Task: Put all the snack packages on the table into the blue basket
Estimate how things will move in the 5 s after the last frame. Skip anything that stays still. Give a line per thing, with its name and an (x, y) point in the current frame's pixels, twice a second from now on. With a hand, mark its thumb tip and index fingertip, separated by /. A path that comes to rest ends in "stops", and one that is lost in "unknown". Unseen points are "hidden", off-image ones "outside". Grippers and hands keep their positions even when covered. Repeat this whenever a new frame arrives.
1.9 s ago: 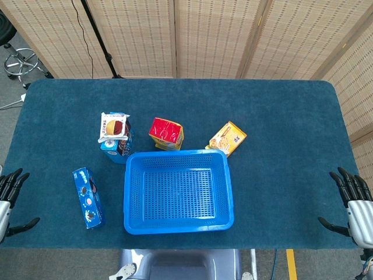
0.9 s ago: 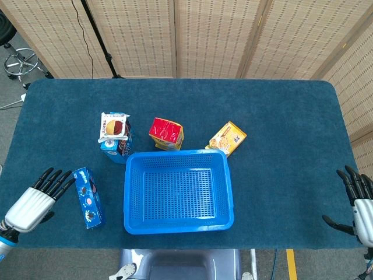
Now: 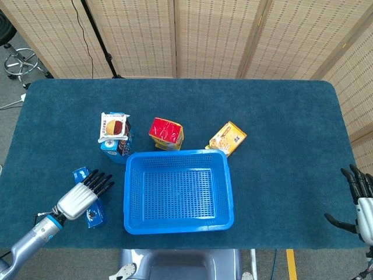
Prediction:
long blue Oreo box: (90, 198) (87, 197) (93, 187) (145, 191) (168, 192) (177, 192) stops
small white snack packet: (114, 127) (114, 127) (114, 127) (114, 127) (114, 127) (114, 127) (114, 127) (114, 127) (114, 127) (118, 128) (127, 132)
left hand: (92, 205)/(114, 183) (85, 208)/(102, 190) (87, 201)/(100, 180) (139, 204)/(155, 183) (156, 200)/(175, 169) (143, 182)/(161, 145) (117, 158)/(131, 116) (112, 146)/(127, 104) (118, 145)/(134, 106) (121, 142)/(133, 115) (130, 143)/(142, 122)
right hand: (325, 214)/(341, 169) (325, 214)/(342, 169) (323, 215)/(339, 170) (323, 216)/(339, 170) (323, 216)/(337, 170) (320, 217)/(333, 171) (319, 216)/(332, 170) (322, 213)/(335, 169) (325, 212)/(339, 167) stops

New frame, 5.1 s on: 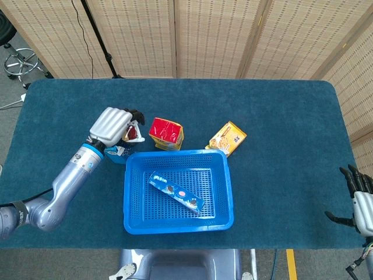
small white snack packet: (128, 132) (164, 164) (198, 174) (200, 180) stops
blue chocolate chip cookie box: (118, 138) (118, 138) (118, 138) (118, 138) (118, 138) (118, 138) (118, 138) (118, 138) (118, 142) (118, 133) (151, 157)
left hand: (132, 143)/(143, 123) (163, 180)/(180, 155) (184, 206)/(210, 170) (159, 178)/(181, 139) (118, 155)/(125, 111) (122, 152)/(125, 108) (119, 152)/(112, 111) (120, 148)/(116, 110) (119, 139)/(120, 121) (115, 134)/(118, 113) (152, 163)/(158, 149)
right hand: (325, 212)/(340, 168) (325, 213)/(339, 169) (326, 212)/(342, 169) (327, 212)/(342, 169) (319, 214)/(331, 170) (320, 214)/(332, 170) (321, 213)/(333, 169) (319, 215)/(330, 170) stops

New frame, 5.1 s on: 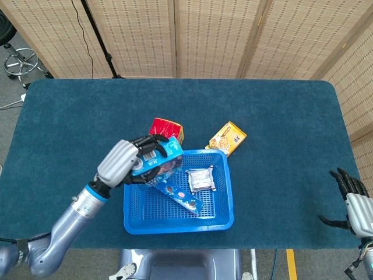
long blue Oreo box: (176, 193) (176, 194) (176, 198) (171, 202) (171, 202) (171, 202) (171, 202) (171, 202) (171, 202) (170, 204) (170, 206)
blue chocolate chip cookie box: (157, 162) (186, 181) (194, 180) (195, 177) (195, 177) (195, 177) (195, 177) (195, 177) (195, 177) (193, 178) (191, 180)
yellow and red Lipo bag: (167, 135) (167, 135) (167, 135) (167, 135) (167, 135) (167, 135) (168, 133) (159, 134) (155, 169) (155, 194) (152, 198)
left hand: (159, 169)/(166, 156) (187, 187)/(197, 171) (179, 186)/(199, 142) (157, 161)/(174, 115) (155, 151)/(173, 108) (165, 147)/(181, 116) (170, 141)/(180, 121) (158, 143)/(170, 121) (150, 175)/(165, 154) (152, 195)/(171, 166) (136, 186)/(155, 147)
right hand: (319, 216)/(330, 171) (320, 215)/(332, 171) (321, 215)/(333, 171) (319, 215)/(331, 171) (320, 214)/(332, 171) (323, 212)/(336, 169) (325, 212)/(339, 169) (323, 212)/(337, 169) (321, 212)/(334, 169) (320, 212)/(332, 169) (317, 206)/(327, 163)

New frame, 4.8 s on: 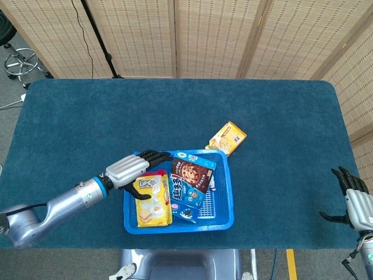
yellow cracker packet: (226, 140) (226, 140) (226, 140) (226, 140) (226, 140) (224, 141) (232, 131) (233, 138) (223, 173) (206, 194) (193, 192)
left hand: (151, 197)/(173, 159) (115, 169)/(129, 129) (76, 174)/(79, 134) (63, 183)/(60, 143) (57, 183)/(51, 143) (55, 182)/(48, 142) (55, 183)/(48, 143) (55, 184)/(48, 143) (54, 186)/(47, 145) stops
right hand: (319, 212)/(332, 169) (314, 197)/(321, 153) (287, 174)/(279, 135) (259, 157)/(241, 124) (239, 154)/(216, 126) (232, 154)/(214, 132) (239, 142)/(224, 120) (241, 149)/(224, 125) (235, 183)/(211, 161) (218, 200)/(193, 184) (201, 201)/(171, 183)

